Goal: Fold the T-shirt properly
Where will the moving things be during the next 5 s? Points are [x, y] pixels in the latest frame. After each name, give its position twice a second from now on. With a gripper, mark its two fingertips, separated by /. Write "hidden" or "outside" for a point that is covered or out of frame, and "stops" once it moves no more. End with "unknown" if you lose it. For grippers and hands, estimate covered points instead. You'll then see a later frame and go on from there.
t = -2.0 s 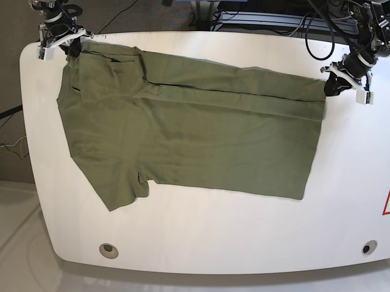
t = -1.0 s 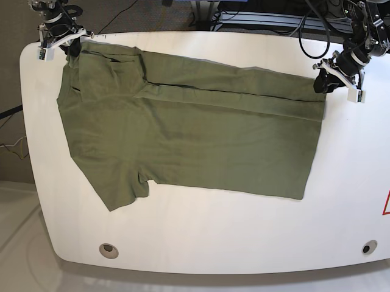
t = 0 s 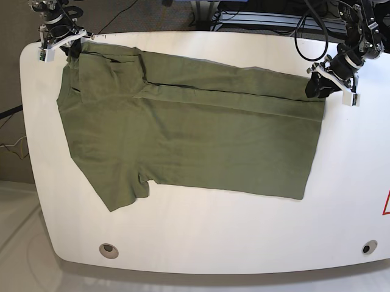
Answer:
robot's left gripper: [319, 100]/[310, 99] [319, 100]/[315, 100] [322, 97]/[309, 96] [313, 89]/[313, 89] [321, 94]/[309, 94] [320, 89]/[309, 88] [321, 100]/[311, 99] [318, 94]/[308, 93] [322, 101]/[312, 101] [321, 100]/[312, 100] [320, 88]/[311, 87]

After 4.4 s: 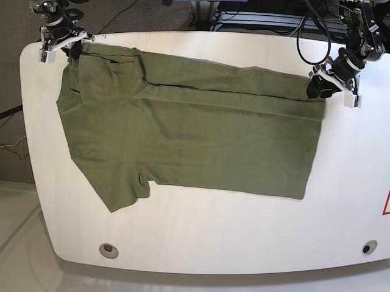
robot's left gripper: [322, 100]/[312, 100] [320, 89]/[311, 89] [321, 86]/[311, 86] [317, 88]/[313, 88] [327, 88]/[319, 89] [343, 88]/[333, 89] [328, 87]/[327, 87] [315, 93]/[310, 93] [325, 100]/[318, 101] [329, 96]/[313, 96] [308, 91]/[299, 90]

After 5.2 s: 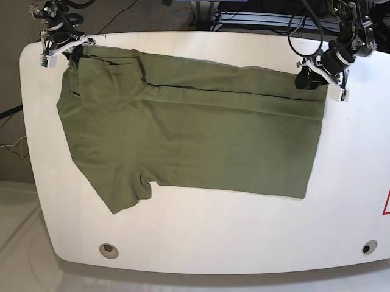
robot's left gripper: [306, 91]/[299, 91] [311, 90]/[310, 90] [314, 92]/[300, 91] [313, 92]/[304, 91] [319, 93]/[310, 94] [316, 92]/[309, 92] [317, 96]/[307, 96] [317, 98]/[307, 99] stops
robot's right gripper: [77, 63]/[75, 63] [78, 63]/[76, 63] [78, 63]/[76, 63] [80, 65]/[73, 63] [76, 64]/[65, 61] [73, 73]/[71, 72] [73, 77]/[71, 76] [72, 74]/[71, 74] [63, 82]/[61, 81] [63, 100]/[56, 98] [63, 105]/[55, 102]

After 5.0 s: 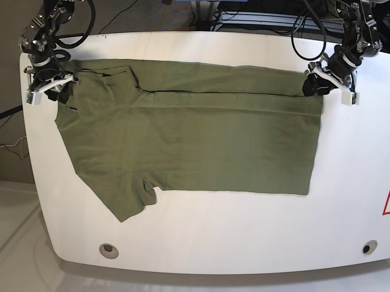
olive green T-shirt: [184, 130] [184, 130] [184, 130] [183, 133] [183, 136] [183, 137] stops
robot's left gripper: [319, 98]/[308, 98] [319, 97]/[307, 97] [326, 92]/[315, 93] [324, 87]/[313, 88] [324, 90]/[313, 91] [323, 92]/[312, 93] [324, 92]/[312, 93] [323, 91]/[313, 92] stops
robot's right gripper: [63, 105]/[55, 102] [61, 110]/[55, 109] [74, 80]/[59, 77] [77, 69]/[63, 65] [75, 92]/[62, 87] [75, 87]/[65, 82] [72, 83]/[61, 78] [70, 86]/[70, 86] [73, 91]/[73, 91] [77, 97]/[66, 92] [70, 109]/[62, 106]

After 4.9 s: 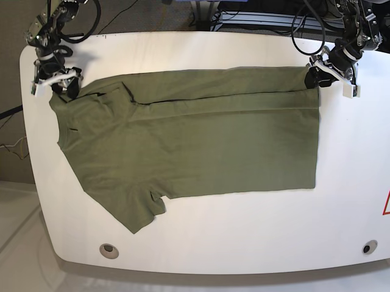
robot's left gripper: [322, 90]/[310, 91] [321, 89]/[310, 90] [321, 87]/[310, 88] [320, 88]/[308, 89] [318, 90]/[307, 91] [318, 91]/[307, 92] [319, 97]/[308, 98] [316, 112]/[304, 112] [317, 114]/[306, 114] [311, 110]/[299, 111] [299, 103]/[287, 103]
robot's right gripper: [72, 103]/[61, 98] [68, 125]/[59, 119] [71, 125]/[62, 117] [88, 127]/[77, 122] [80, 127]/[69, 121] [75, 128]/[67, 123] [79, 133]/[71, 128] [96, 131]/[89, 127] [91, 126]/[83, 123] [86, 125]/[77, 122] [74, 130]/[64, 127]

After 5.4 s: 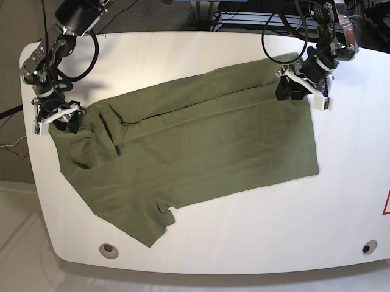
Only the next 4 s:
olive green T-shirt: [185, 145] [185, 146] [186, 147] [186, 147] [189, 141] [196, 135] [194, 127] [193, 121] [196, 117]
robot's left gripper: [293, 102]/[281, 102] [269, 97]/[268, 97] [267, 93]/[267, 93] [273, 93]/[273, 93] [294, 96]/[293, 96] [309, 94]/[309, 94] [308, 89]/[308, 89] [307, 79]/[307, 79] [316, 72]/[316, 72]
robot's right gripper: [73, 134]/[63, 131] [72, 137]/[72, 137] [78, 138]/[78, 138] [86, 124]/[86, 124] [88, 107]/[88, 107] [92, 91]/[92, 91] [95, 77]/[95, 77] [95, 69]/[95, 69] [95, 69]/[95, 69]

